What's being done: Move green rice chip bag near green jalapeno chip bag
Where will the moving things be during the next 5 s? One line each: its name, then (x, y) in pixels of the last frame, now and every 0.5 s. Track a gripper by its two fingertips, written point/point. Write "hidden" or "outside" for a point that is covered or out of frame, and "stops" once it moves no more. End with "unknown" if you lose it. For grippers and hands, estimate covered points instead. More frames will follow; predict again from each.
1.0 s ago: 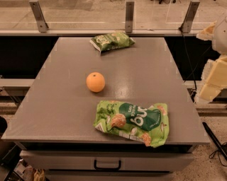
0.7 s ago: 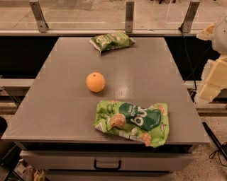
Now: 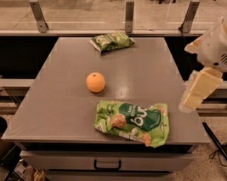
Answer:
green rice chip bag: (132, 123) (132, 123) (132, 123) (130, 122) (126, 119) (124, 117) (124, 115) (123, 114) (123, 114) (127, 102) (129, 84)
robot gripper: (185, 49)/(183, 109) (172, 63)/(169, 122) (159, 77)/(155, 134) (147, 88)/(140, 143) (134, 93)/(125, 145) (130, 100)/(124, 138) (129, 105)/(123, 133) (128, 107)/(124, 129) (128, 107)/(124, 129) (133, 94)/(128, 116) (134, 76)/(130, 97)

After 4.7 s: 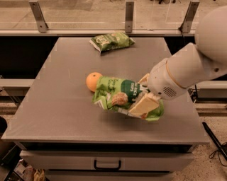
green rice chip bag: (128, 98) (130, 77) (131, 55) (139, 44) (147, 33) (152, 28) (150, 36) (149, 44) (148, 47) (148, 48) (148, 49)
robot gripper: (134, 90)/(130, 112) (134, 69)/(130, 90) (134, 49)/(130, 68) (139, 39)/(135, 56) (144, 30)/(141, 45) (147, 26)/(144, 39) (146, 34)/(144, 46) (146, 42)/(143, 53) (145, 45)/(143, 56) (145, 45)/(142, 57) (144, 47)/(141, 58)

